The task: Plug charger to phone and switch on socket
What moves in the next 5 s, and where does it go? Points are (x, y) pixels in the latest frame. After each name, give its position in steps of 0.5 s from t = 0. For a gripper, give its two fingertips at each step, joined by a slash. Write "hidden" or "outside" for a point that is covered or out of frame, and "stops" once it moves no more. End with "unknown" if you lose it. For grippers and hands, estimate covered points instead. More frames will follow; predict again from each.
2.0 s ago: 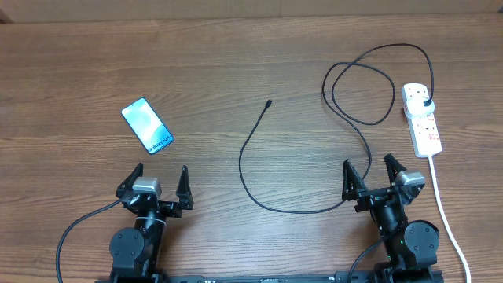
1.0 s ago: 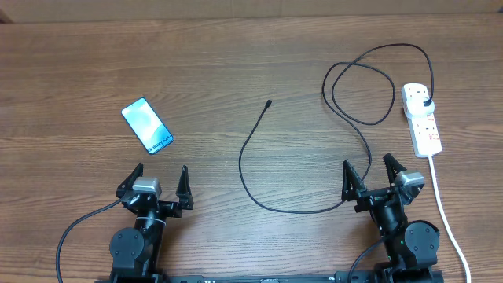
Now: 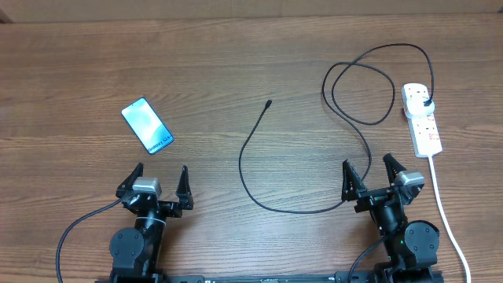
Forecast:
robot's left gripper: (143, 165)/(184, 167) (143, 165)/(184, 167) (143, 165)/(184, 167) (143, 165)/(184, 167) (140, 164)/(181, 165) (140, 165)/(181, 165) (130, 164)/(174, 164) (126, 145)/(172, 145) (127, 118)/(176, 121) (147, 108)/(190, 111) (152, 115)/(194, 118)
robot's right gripper: (347, 162)/(385, 155) (347, 162)/(385, 155) (347, 162)/(385, 155) (347, 162)/(385, 155) (347, 162)/(385, 155) (347, 162)/(385, 155) (350, 161)/(390, 154) (363, 162)/(407, 153) (371, 156)/(418, 148) (361, 136)/(405, 133) (338, 128)/(377, 129)

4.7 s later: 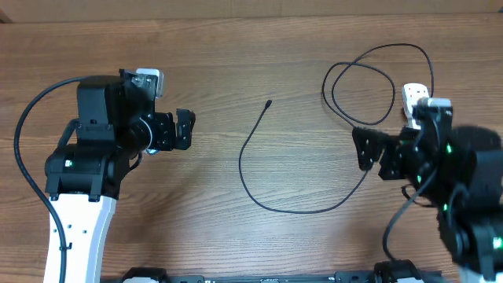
robot's left gripper: (150, 116)/(192, 119) (153, 108)/(193, 108) (121, 90)/(161, 75) (114, 119)/(148, 98) (127, 133)/(158, 115) (126, 126)/(156, 107) (122, 123)/(152, 104) (126, 126)/(156, 108) (132, 129)/(159, 112) (135, 134)/(160, 118) (146, 132)/(171, 118)
robot's right gripper: (355, 131)/(399, 130) (328, 128)/(364, 130) (322, 129)/(356, 132) stops

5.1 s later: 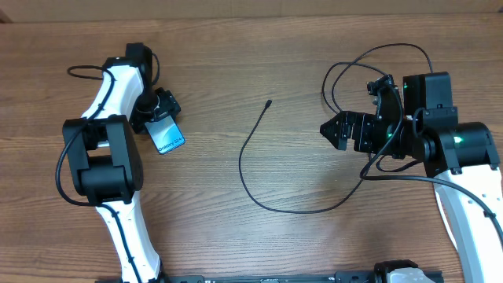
blue-screen smartphone: (160, 126) (182, 126) (195, 126) (200, 125) (207, 129) (213, 125) (219, 118) (226, 112) (231, 112) (239, 110) (252, 104)
robot's left gripper: (149, 132)/(174, 118) (170, 129)/(195, 118) (184, 128)/(209, 119) (188, 128)/(212, 119) (195, 132)/(218, 122) (196, 117)/(220, 107) (209, 111)/(232, 98) (216, 117)/(238, 100) (224, 119)/(244, 100) (231, 118)/(249, 98) (245, 115)/(260, 90)

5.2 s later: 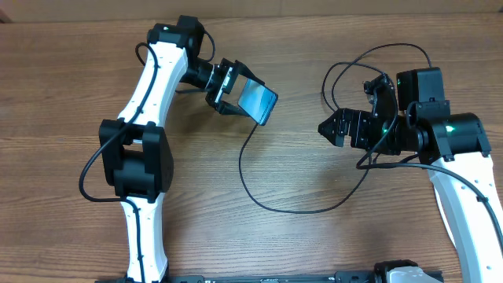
blue-screen smartphone: (257, 101) (252, 89) (256, 81) (256, 80) (256, 82) (255, 84) (254, 86) (254, 87) (254, 89) (251, 99) (255, 108)
robot's left gripper: (249, 110)/(261, 83) (248, 101)/(255, 71) (252, 95)/(257, 64) (252, 95)/(257, 64) (252, 96)/(257, 65) (249, 99)/(255, 69) (249, 98)/(256, 68) (250, 99)/(256, 68) (250, 99)/(256, 68) (245, 112)/(254, 85) (247, 119)/(258, 94)
robot's right gripper: (322, 130)/(356, 135) (322, 130)/(356, 135) (322, 130)/(356, 135) (322, 129)/(356, 135) (322, 129)/(356, 135) (322, 129)/(356, 135) (322, 130)/(356, 135) (322, 129)/(356, 135) (322, 128)/(356, 134) (319, 110)/(351, 119) (302, 103)/(328, 116)

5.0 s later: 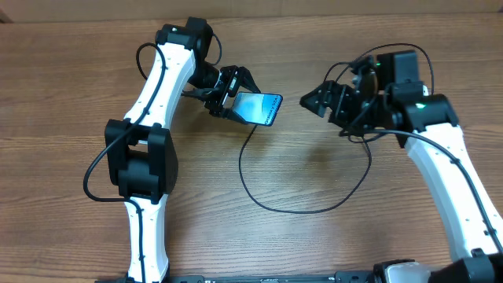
robot's left gripper: (247, 119)/(258, 94) (250, 123)/(261, 98) (252, 124)/(263, 99) stops
robot's right gripper: (302, 103)/(328, 116) (275, 107)/(296, 118) (268, 112)/(286, 122) (265, 112)/(278, 120) (263, 111)/(273, 118) (263, 111)/(273, 118) (263, 111)/(272, 118) (260, 114)/(268, 119) (261, 113)/(266, 117) (261, 112)/(265, 115) (263, 113)/(263, 113)

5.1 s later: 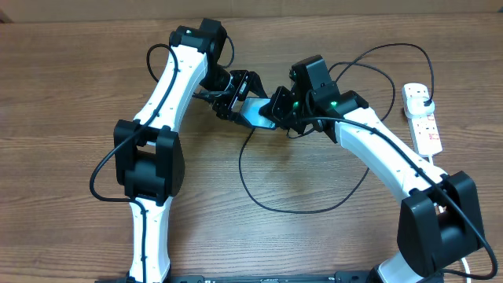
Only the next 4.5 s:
blue-screen smartphone: (259, 112) (258, 111) (286, 108) (313, 105) (333, 106) (331, 106) (320, 75) (319, 71) (318, 68) (317, 66)
robot's left gripper: (254, 124)/(265, 99) (254, 125)/(269, 91) (257, 107)/(277, 76) (272, 75)/(286, 54) (267, 74)/(279, 56) (270, 75)/(282, 58) (275, 69)/(287, 50) (289, 55)/(304, 32) (308, 54)/(321, 35) (310, 50)/(318, 38)
robot's right gripper: (263, 112)/(263, 113) (263, 111)/(263, 111) (287, 104)/(287, 104) (311, 94)/(311, 94) (341, 112)/(341, 112) (338, 104)/(338, 104) (317, 80)/(317, 80) (319, 74)/(319, 74) (320, 69)/(320, 69) (317, 70)/(317, 70)

